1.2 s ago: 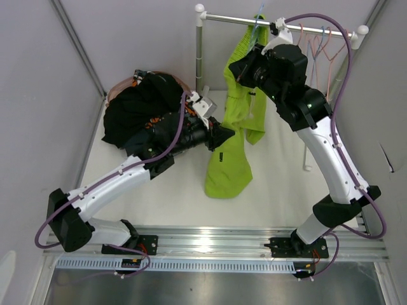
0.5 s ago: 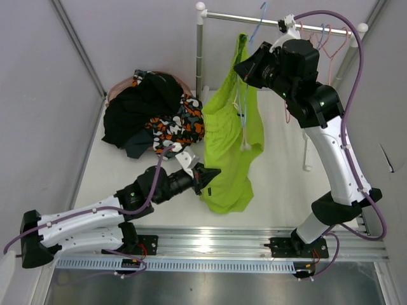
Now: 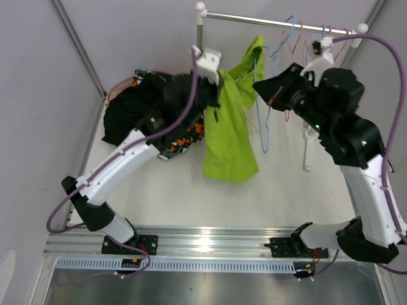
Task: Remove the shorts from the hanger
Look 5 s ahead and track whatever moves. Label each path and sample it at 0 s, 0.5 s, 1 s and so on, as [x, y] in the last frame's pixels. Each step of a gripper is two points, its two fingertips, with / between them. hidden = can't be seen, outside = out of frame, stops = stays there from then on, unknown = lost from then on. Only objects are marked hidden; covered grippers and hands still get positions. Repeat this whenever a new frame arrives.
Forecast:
lime green shorts: [231, 118] [173, 93] [169, 110] [168, 116] [165, 118] [167, 113] [168, 112] [167, 113] stops
light blue wire hanger: [267, 88] [259, 92] [257, 94] [235, 89] [178, 85] [216, 79] [216, 69] [268, 50] [276, 61] [272, 56] [271, 67]
robot's left gripper: [221, 80]/[221, 80] [119, 26]/[119, 26] [133, 77]/[144, 75] [134, 110]/[153, 105] [152, 106]/[172, 104] [159, 107]/[177, 103] [157, 101]/[175, 95] [144, 104]/[162, 97] [116, 63]/[142, 54] [124, 104]/[148, 100] [128, 105]/[152, 101]
robot's right gripper: [255, 84]/[255, 84] [255, 90]/[255, 90] [252, 93]/[252, 93] [223, 88]/[223, 88] [154, 93]/[154, 93] [196, 80]/[196, 80] [180, 62]/[180, 62] [251, 41]/[251, 41] [255, 68]/[255, 68] [256, 51]/[256, 51] [259, 60]/[269, 76]

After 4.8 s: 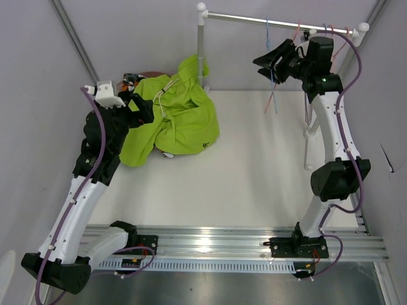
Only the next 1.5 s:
light blue wire hanger: [272, 67] [270, 67] [263, 66] [267, 67]
robot's left gripper: [126, 104]/[151, 101] [127, 107]/[152, 104] [106, 125]/[133, 122] [90, 131]/[120, 130]
robot's right gripper: [255, 61]/[259, 70] [279, 71]/[295, 82] [302, 118]/[326, 119] [295, 134]/[317, 134]

